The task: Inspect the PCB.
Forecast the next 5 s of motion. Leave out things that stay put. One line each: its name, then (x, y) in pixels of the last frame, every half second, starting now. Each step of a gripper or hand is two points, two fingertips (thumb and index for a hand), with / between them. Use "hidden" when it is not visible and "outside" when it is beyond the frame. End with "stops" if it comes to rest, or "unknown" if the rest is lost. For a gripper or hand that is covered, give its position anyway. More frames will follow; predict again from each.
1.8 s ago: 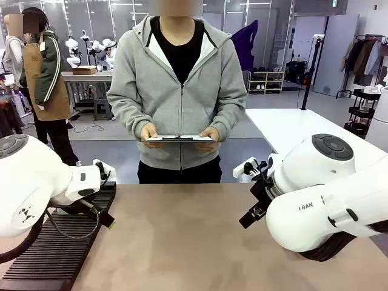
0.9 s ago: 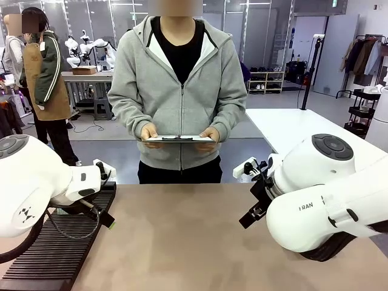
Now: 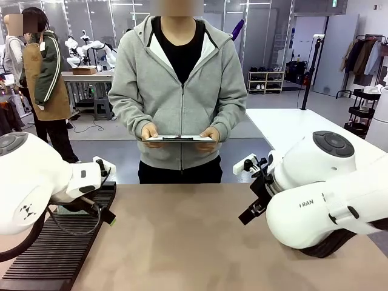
robot's left gripper: (114, 219)/(93, 207) (125, 185)/(102, 184) (85, 134)/(72, 156) (30, 124)/(33, 151) outside/(7, 162) outside outside outside outside (18, 148)/(10, 161) (33, 159)/(27, 152)
robot's right gripper: (263, 202)/(243, 217) (263, 180)/(240, 187) (279, 160)/(264, 142) (317, 164)/(319, 130) (341, 192)/(340, 158) (359, 189)/(362, 153) stops

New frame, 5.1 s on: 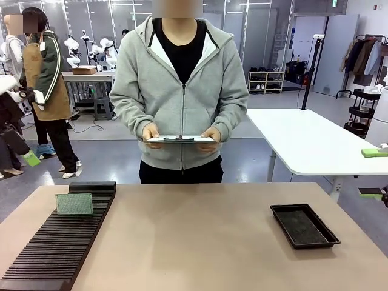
robot's left gripper: (36, 164)/(30, 155) (39, 168)/(33, 158) (36, 172)/(34, 160) (50, 171)/(54, 161) (51, 176)/(60, 167) (58, 184)/(68, 174) (61, 197)/(69, 183) (56, 205)/(64, 191) (56, 208)/(65, 196) (58, 209)/(63, 202) (61, 205)/(61, 204)
robot's right gripper: (359, 190)/(363, 154) (359, 190)/(363, 154) (361, 190)/(364, 154) outside outside stops

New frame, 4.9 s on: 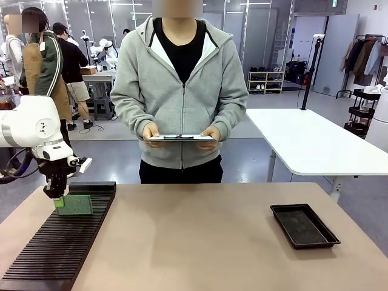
green circuit board: (74, 205) (74, 200) (74, 187) (76, 172) (81, 163) (91, 140) (101, 131) (113, 123) (116, 127) (115, 139) (116, 143)
robot's left gripper: (61, 206)/(61, 205) (61, 205)/(61, 204) (61, 184)/(61, 184) (62, 173)/(63, 172) (70, 171)/(70, 171) (83, 150)/(83, 150) (96, 145)/(96, 145) (111, 137)/(111, 137) (114, 139)/(114, 140) (112, 150)/(112, 151) (113, 152)/(114, 153)

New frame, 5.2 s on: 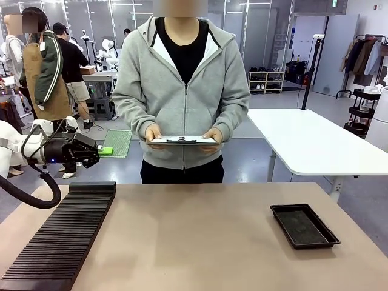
black clipboard with paper: (183, 141) (184, 141) (183, 141) (184, 138) (186, 137) (187, 138) (189, 137) (193, 135) (196, 134) (199, 133) (197, 135)
hand on the left: (159, 138)/(167, 146) (159, 138)/(168, 146) (159, 138)/(167, 147) (154, 132)/(162, 142) (143, 130)/(145, 139) (126, 130)/(120, 137) (116, 131)/(105, 135) stops
hand on the right: (204, 136)/(198, 146) (204, 136)/(198, 146) (204, 137)/(198, 147) (205, 136)/(199, 143) (206, 135)/(200, 142) (208, 134)/(202, 141) (209, 133)/(203, 140) (210, 131)/(203, 138) stops

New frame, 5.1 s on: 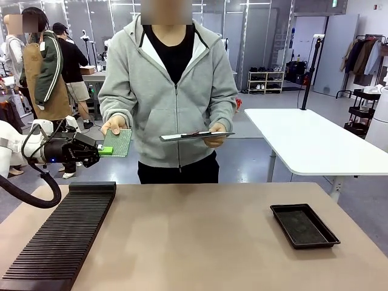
green circuit board: (116, 143) (117, 141) (121, 136) (125, 132) (141, 118) (150, 110) (160, 105) (174, 101) (180, 102) (180, 103) (181, 98)
black clipboard with paper: (196, 136) (190, 137) (189, 138) (190, 139) (192, 139) (191, 138) (192, 138) (193, 138) (190, 136) stops
hand on the left: (116, 133)/(106, 135) (117, 131)/(107, 133) (121, 127)/(110, 130) (125, 122)/(113, 126) (141, 111)/(135, 120) (149, 107)/(152, 113) (155, 105)/(162, 113) (159, 105)/(164, 106) (162, 103)/(167, 99) (163, 104)/(168, 100) (163, 102)/(170, 103)
robot's left gripper: (113, 151)/(113, 152) (109, 144)/(113, 159) (108, 141)/(113, 158) (108, 140)/(114, 159) (108, 140)/(114, 159) (108, 140)/(114, 159) (108, 140)/(114, 159) (108, 140)/(114, 159) (108, 140)/(114, 159) (96, 114)/(105, 140) (57, 137)/(71, 165)

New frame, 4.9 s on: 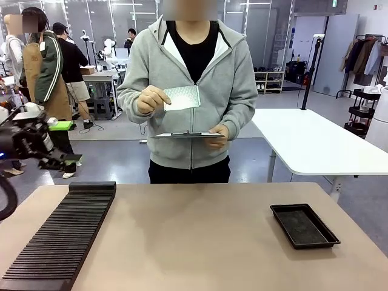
green circuit board: (182, 98) (177, 98) (177, 103) (179, 106) (178, 104) (155, 99) (142, 119) (137, 121) (139, 127) (145, 135) (150, 136)
hand on the left: (164, 104)/(170, 103) (161, 97)/(168, 102) (163, 101)/(169, 106) (165, 103)/(170, 109) (163, 102)/(169, 108) (150, 98)/(160, 104) (147, 114)/(156, 116) (146, 116)/(153, 117) (146, 123)/(154, 123) (149, 129)/(157, 129) (156, 129)/(164, 129)
robot's left gripper: (68, 131)/(79, 159) (5, 156)/(27, 185) outside/(8, 198) stops
robot's right gripper: outside outside outside outside outside outside outside outside outside outside (330, 180)/(332, 141)

